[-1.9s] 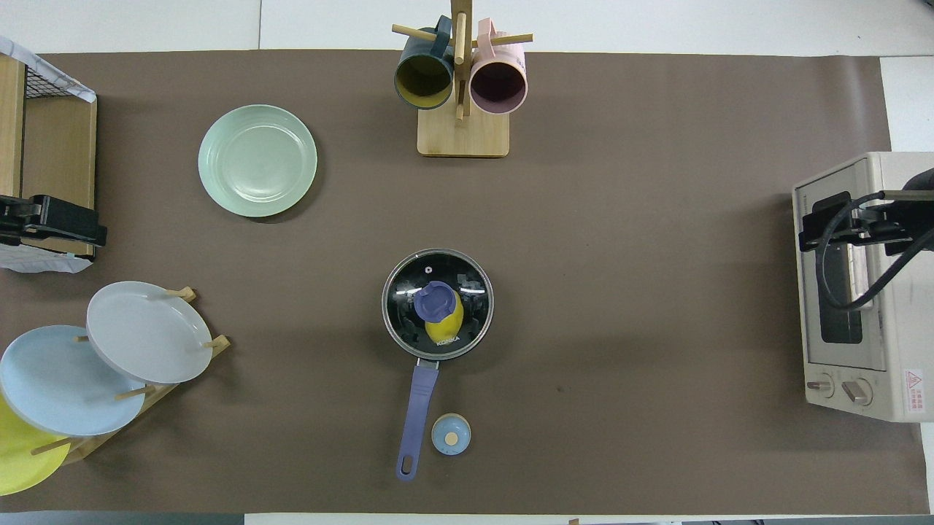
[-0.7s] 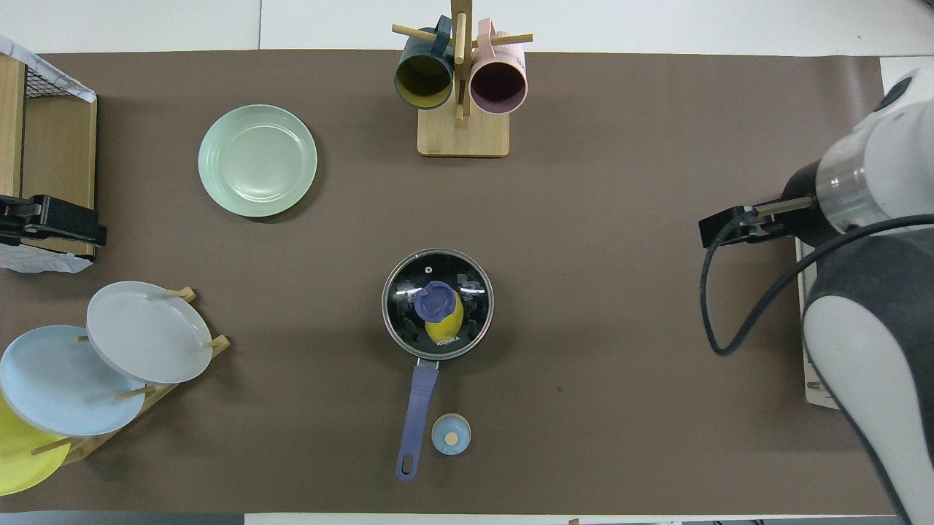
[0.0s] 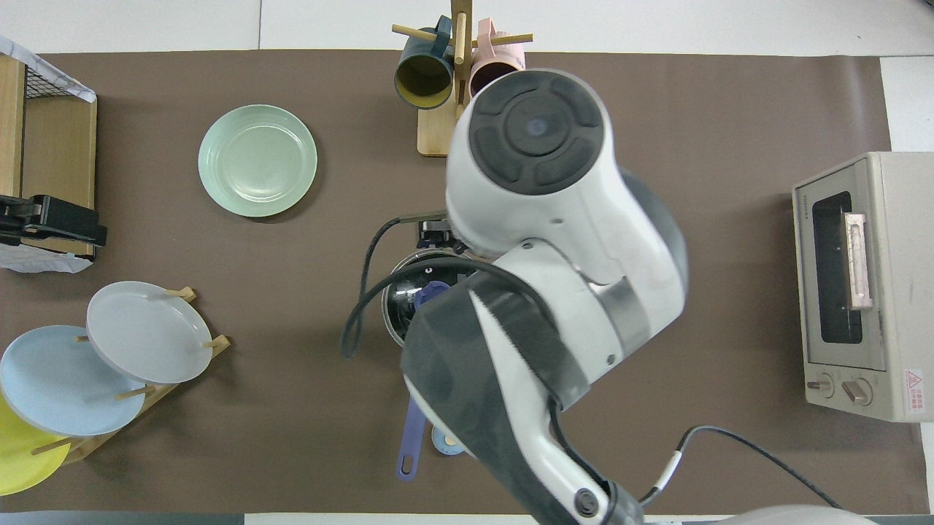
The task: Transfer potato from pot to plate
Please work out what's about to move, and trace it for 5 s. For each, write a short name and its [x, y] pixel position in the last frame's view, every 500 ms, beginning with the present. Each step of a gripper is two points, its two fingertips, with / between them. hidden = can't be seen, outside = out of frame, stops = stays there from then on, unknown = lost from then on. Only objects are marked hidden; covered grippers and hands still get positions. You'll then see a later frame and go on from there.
glass lid with blue knob: [438, 303] [438, 303] [438, 303] [438, 303] [438, 303] [438, 303] [439, 303] [447, 288] [535, 242] [666, 236] [709, 258]
robot's left gripper: [95, 235]/[14, 236] [95, 235]/[14, 236] [95, 235]/[14, 236] [95, 235]/[14, 236] [95, 235]/[14, 236] [95, 235]/[14, 236] [95, 235]/[14, 236] [95, 235]/[14, 236] [173, 245]/[95, 242] [365, 272]/[298, 281] [436, 270]/[382, 289]
robot's right gripper: [516, 239]/[444, 243] [460, 280]/[396, 287] [474, 296]/[414, 304] [476, 301]/[417, 311] [473, 297]/[415, 307] [470, 296]/[414, 306] [460, 296]/[416, 304] [460, 285]/[418, 292] [552, 222]/[509, 230] [718, 212]/[678, 225] [733, 247]/[698, 262]

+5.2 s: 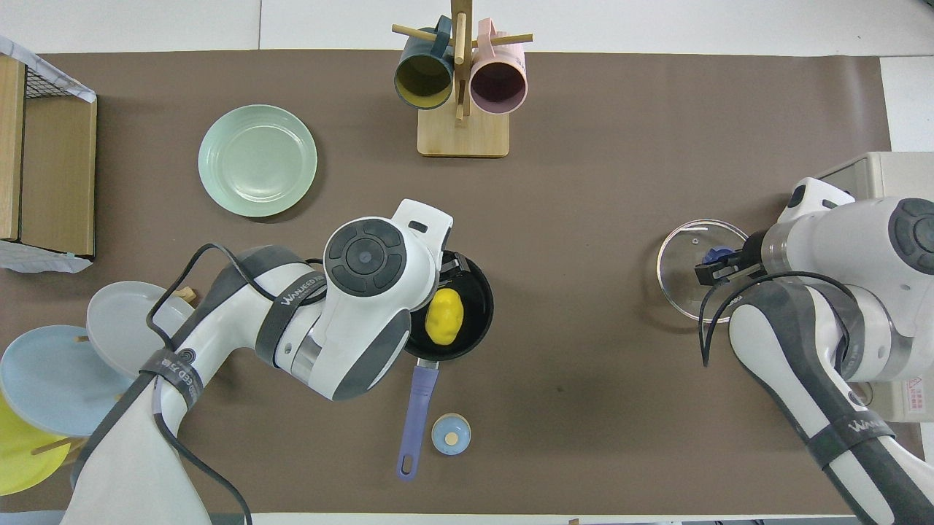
yellow potato: [444, 316] [444, 316] [445, 319] [446, 322] [433, 307] [375, 256] [263, 184] [225, 163] [256, 167] [260, 161] [280, 163]
robot's left gripper: [446, 271]/[395, 293] [459, 282]/[410, 305] [463, 292]/[416, 315] [456, 301]/[426, 316] [450, 296]/[421, 311] [399, 234]/[366, 252] [265, 154]/[230, 169] [240, 138]/[208, 148] [267, 152]/[237, 160] [268, 150]/[231, 161] [196, 120]/[138, 140]
robot's right gripper: [735, 256]/[701, 270] [737, 267]/[703, 279] [737, 270]/[700, 283] [755, 252]/[704, 270] [780, 229]/[715, 244] [847, 232]/[771, 244] [843, 243]/[764, 252] [874, 246]/[793, 250] [870, 246]/[789, 251] [880, 249]/[799, 252] [913, 253]/[831, 251]

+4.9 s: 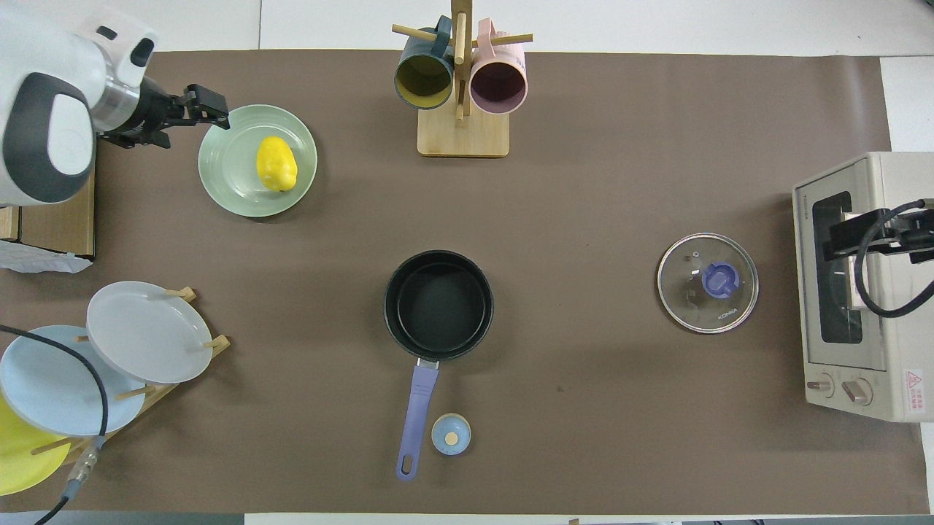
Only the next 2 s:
robot's left gripper: [218, 121]/[163, 139] [118, 155]/[46, 179] [134, 230]/[59, 240] [123, 244]/[43, 248] [125, 238]/[46, 243]

